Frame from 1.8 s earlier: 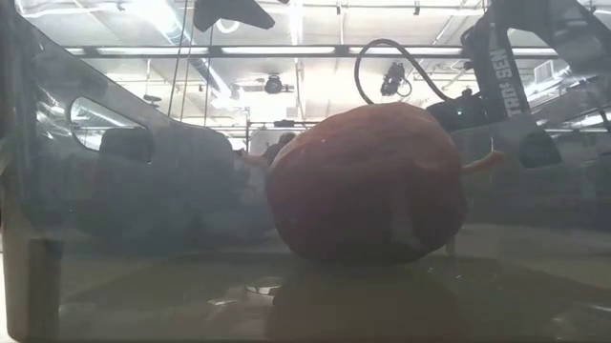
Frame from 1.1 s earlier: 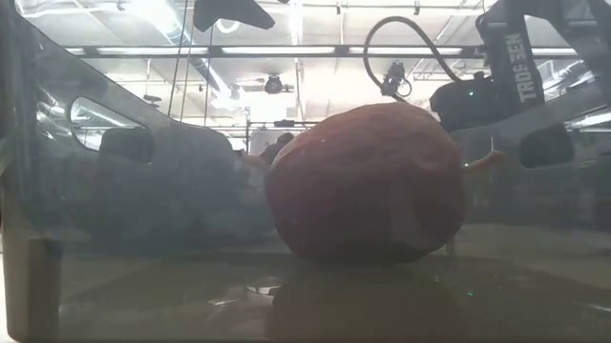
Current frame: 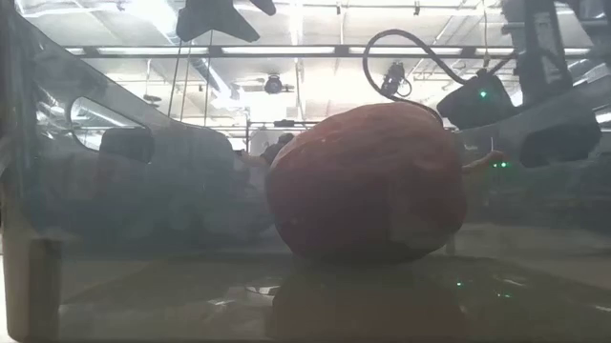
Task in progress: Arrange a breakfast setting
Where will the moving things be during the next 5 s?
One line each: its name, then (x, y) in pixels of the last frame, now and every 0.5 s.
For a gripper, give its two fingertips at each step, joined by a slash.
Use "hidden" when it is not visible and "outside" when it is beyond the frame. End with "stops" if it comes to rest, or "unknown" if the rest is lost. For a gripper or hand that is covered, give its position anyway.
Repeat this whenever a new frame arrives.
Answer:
robot's left gripper: (258, 42)/(272, 15) (258, 65)/(273, 39) (258, 96)/(273, 72) (258, 97)/(273, 75) (260, 90)/(274, 66) (255, 90)/(269, 65) (254, 91)/(268, 66) (255, 90)/(268, 65) outside outside outside
robot's right gripper: (387, 196)/(421, 200) (407, 203)/(439, 206) (484, 228)/(492, 223) (509, 234)/(510, 231) (526, 217)/(518, 219) (556, 232)/(530, 229) (537, 236)/(513, 228) (525, 235)/(503, 225) (510, 113)/(480, 125) outside outside/(559, 13)

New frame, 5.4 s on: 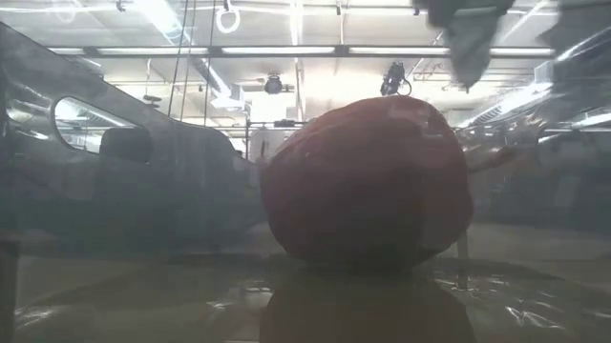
clear plastic bin: (317, 212) (317, 212) (384, 187) (483, 149) (571, 116) hidden hidden hidden hidden hidden hidden
red-yellow apple: (367, 186) (367, 186) (436, 148) (528, 114) (605, 95) hidden hidden hidden hidden hidden hidden
robot's right gripper: (470, 87)/(567, 113) (522, 168)/(582, 172) (551, 187)/(554, 187) outside outside outside outside outside outside outside outside

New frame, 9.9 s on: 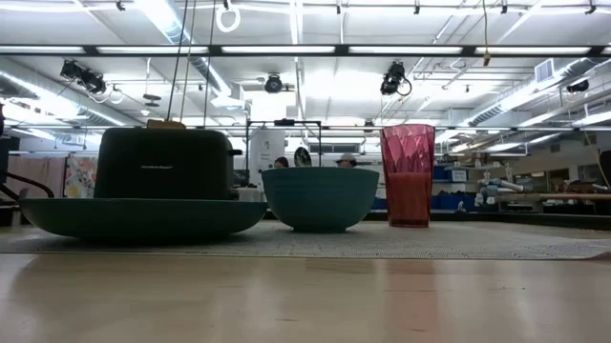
robot's left gripper: outside outside outside outside outside outside outside outside outside outside (226, 68)/(226, 67)

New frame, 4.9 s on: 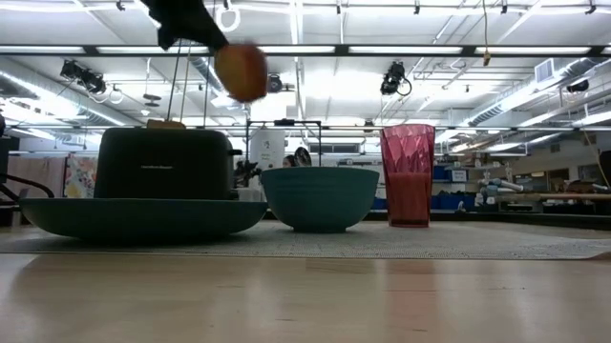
red-yellow apple: (242, 72) (232, 155) (227, 193) (229, 195) (231, 196) stops
robot's left gripper: (226, 48)/(226, 47) (220, 133)/(220, 133) (218, 167)/(218, 167) (216, 174)/(219, 174) (223, 166)/(226, 166) (215, 155)/(218, 154) (210, 67)/(217, 54) outside outside outside (262, 4)/outside
robot's right gripper: outside outside outside outside outside outside outside outside (308, 58)/(324, 76) (298, 130)/(309, 141) (296, 151)/(304, 160)

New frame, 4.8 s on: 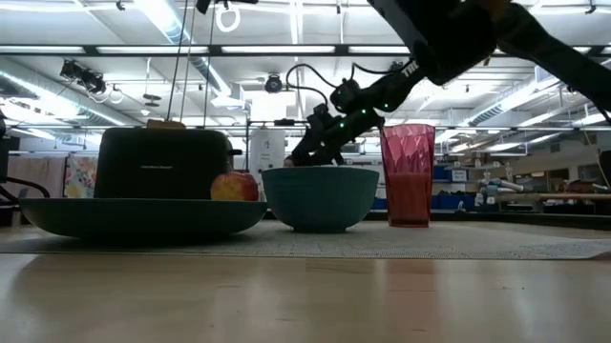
metal spoon: hidden hidden (302, 164) hidden hidden hidden hidden (512, 201) (502, 221) (496, 232) (496, 232)
robot's left gripper: (260, 2)/outside (262, 4)/outside outside outside outside outside outside outside outside outside (212, 9)/outside
robot's right gripper: (294, 149)/(304, 160) (297, 154)/(301, 158) (301, 141)/(301, 142) (320, 60)/(320, 60) outside (448, 38)/(448, 38) (481, 167)/(481, 167) (466, 199)/(466, 199) (465, 215)/(466, 215) (456, 208)/(467, 214) (413, 77)/(423, 92)

